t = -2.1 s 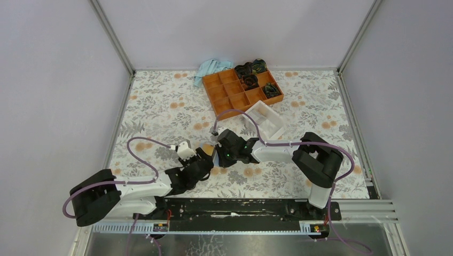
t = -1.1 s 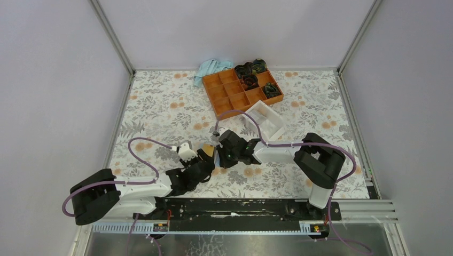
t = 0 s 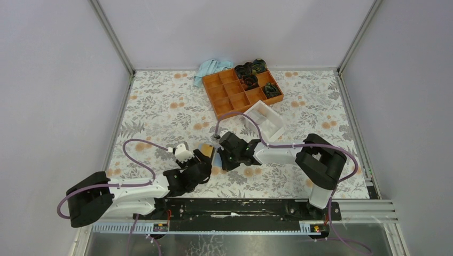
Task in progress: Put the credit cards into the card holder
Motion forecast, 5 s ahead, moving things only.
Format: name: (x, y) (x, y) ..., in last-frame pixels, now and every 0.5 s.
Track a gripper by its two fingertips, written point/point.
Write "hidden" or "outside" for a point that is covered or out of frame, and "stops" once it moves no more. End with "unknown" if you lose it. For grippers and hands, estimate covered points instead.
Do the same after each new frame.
robot's left gripper: (198, 163)/(208, 158) (198, 162)/(208, 157) (198, 163)/(208, 158) (201, 166)/(211, 162) (205, 166)/(216, 162) stops

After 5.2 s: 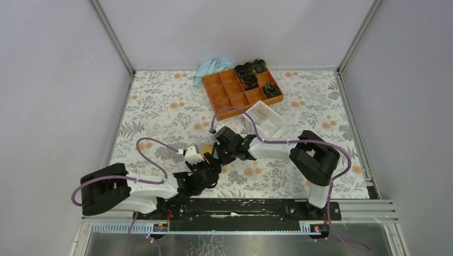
robot's left gripper: (208, 164)/(219, 161) (209, 163)/(220, 160) (209, 163)/(220, 159) (207, 161)/(217, 156) (195, 154)/(204, 149) (198, 155)/(208, 150) (201, 155)/(211, 150) (202, 155)/(211, 150) (203, 155)/(212, 150) (203, 156)/(211, 151) (199, 156)/(208, 151)

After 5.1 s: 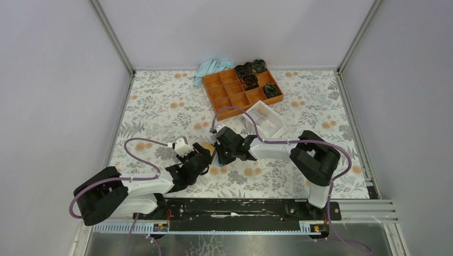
robot's left gripper: (199, 156)/(208, 151) (199, 156)/(208, 151) (199, 156)/(208, 151) (199, 156)/(208, 151) (203, 157)/(212, 152) (203, 157)/(212, 153) (201, 159)/(210, 154) (200, 160)/(210, 155) (200, 161)/(209, 155) (201, 162)/(209, 157) (204, 164)/(209, 160)

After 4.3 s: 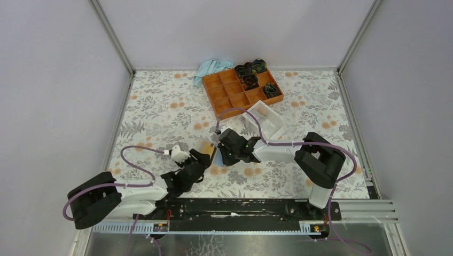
robot's left gripper: (201, 161)/(209, 156) (203, 164)/(209, 159) (204, 164)/(207, 162) (204, 164)/(206, 163) (201, 163)/(202, 163) (200, 164)/(204, 161) (201, 163)/(207, 158) (203, 162)/(205, 161) (201, 162)/(201, 162) (196, 163)/(202, 158) (196, 161)/(203, 156)

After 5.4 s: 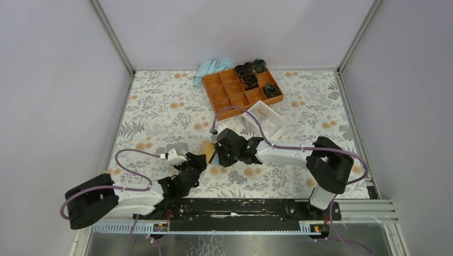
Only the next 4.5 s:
robot's left gripper: (197, 159)/(204, 155) (197, 156)/(205, 153) (199, 156)/(208, 152) (203, 153)/(212, 149) (205, 154)/(214, 151) (207, 156)/(215, 153) (207, 154)/(214, 152) (207, 154)/(214, 152) (196, 158)/(207, 153) (199, 155)/(212, 149)

